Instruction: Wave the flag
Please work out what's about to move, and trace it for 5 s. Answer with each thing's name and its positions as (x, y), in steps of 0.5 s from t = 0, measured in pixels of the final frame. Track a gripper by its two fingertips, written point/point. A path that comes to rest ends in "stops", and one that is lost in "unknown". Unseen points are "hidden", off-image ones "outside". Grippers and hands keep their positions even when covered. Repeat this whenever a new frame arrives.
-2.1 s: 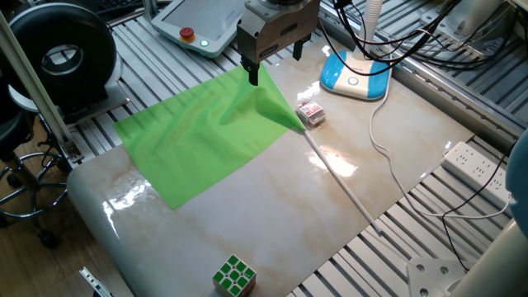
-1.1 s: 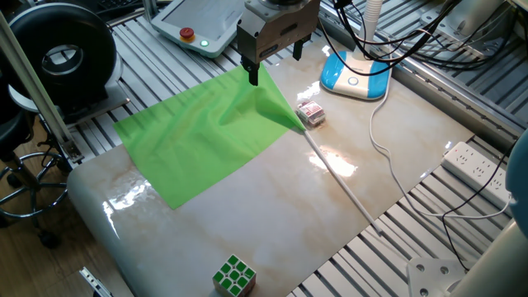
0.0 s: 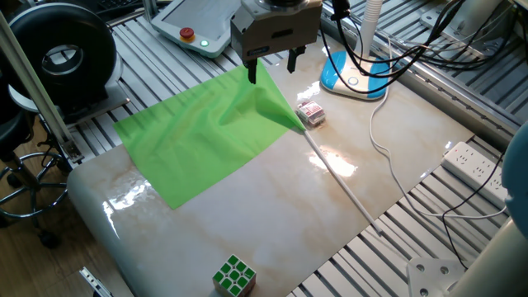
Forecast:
gripper: (272, 75)/(275, 74) (273, 75)/(276, 74) (272, 75)/(275, 75) (270, 76)/(273, 76) (272, 75)/(275, 74) (276, 73)/(279, 72) (277, 73)/(280, 72) (277, 71)/(280, 70) (271, 68)/(280, 66) (270, 70)/(289, 63) (273, 74)/(292, 66)

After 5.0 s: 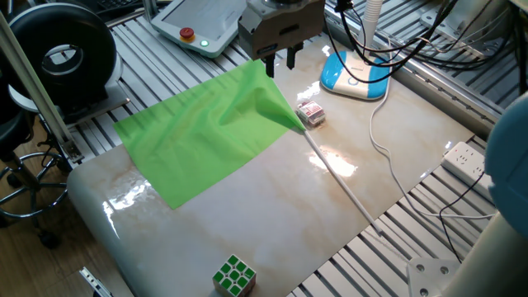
gripper: (273, 73)/(292, 65) (279, 89)/(297, 81) (286, 107)/(303, 98) (291, 121)/(307, 112) (293, 126)/(309, 117) (293, 128)/(312, 118) (292, 129)/(315, 116) (299, 133)/(322, 119) (302, 134)/(325, 120) (305, 137)/(328, 124) (307, 143)/(330, 130)

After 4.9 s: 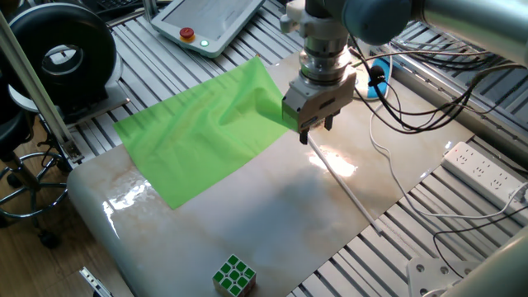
gripper: (307, 140)/(330, 127) (306, 150)/(329, 137) (309, 155)/(332, 142) (311, 157)/(333, 144) (310, 159)/(332, 147) (308, 160)/(332, 150) (312, 158)/(331, 151) (318, 156)/(329, 152) (325, 154)/(327, 153) (325, 151)/(328, 150) (323, 148)/(325, 147)

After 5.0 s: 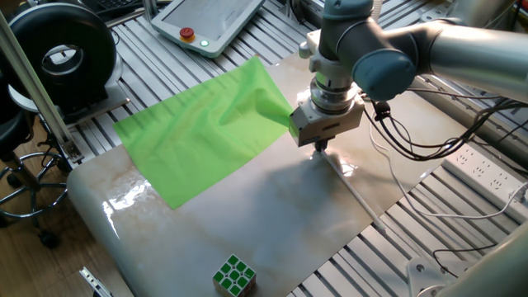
green flag with white pole: (216, 134) (215, 133) (215, 133) (214, 133) (215, 132) (217, 130) (218, 128) (219, 126) (220, 121) stops
gripper: (322, 147)/(325, 146) (319, 146)/(322, 145) (318, 146)/(321, 145) (317, 147)/(320, 146) (317, 146)/(320, 145) (322, 137)/(325, 136) (324, 131)/(326, 130) (323, 123)/(326, 122) (323, 113)/(325, 112) (320, 108)/(323, 107) (316, 110)/(319, 109)

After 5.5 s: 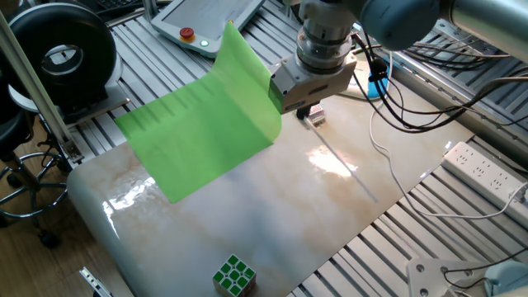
green flag with white pole: (214, 121) (211, 121) (207, 116) (207, 112) (210, 114) (211, 116) (209, 114) (208, 112) (210, 110) (216, 101) (227, 92)
gripper: (304, 114)/(307, 113) (294, 115)/(297, 114) (288, 112)/(290, 111) (287, 109)/(290, 108) (293, 111)/(296, 110) (296, 114)/(299, 113) (291, 111)/(294, 110) (290, 109)/(293, 108) (297, 102)/(300, 101) (305, 89)/(308, 88) (312, 71)/(315, 69)

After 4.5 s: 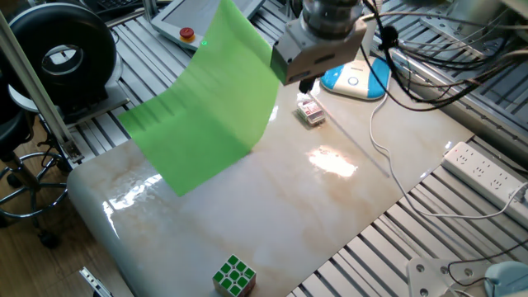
green flag with white pole: (216, 101) (227, 92) (233, 84) (232, 83) (229, 81) (226, 79) (228, 78) (236, 72) (250, 62) (263, 54) (259, 54)
gripper: (305, 87)/(309, 86) (313, 68)/(316, 67) (314, 55)/(318, 53) (312, 53)/(316, 52) (306, 52)/(310, 51) (299, 47)/(303, 46) (302, 45)/(305, 44) (313, 35)/(317, 34) (325, 13)/(329, 12) outside outside

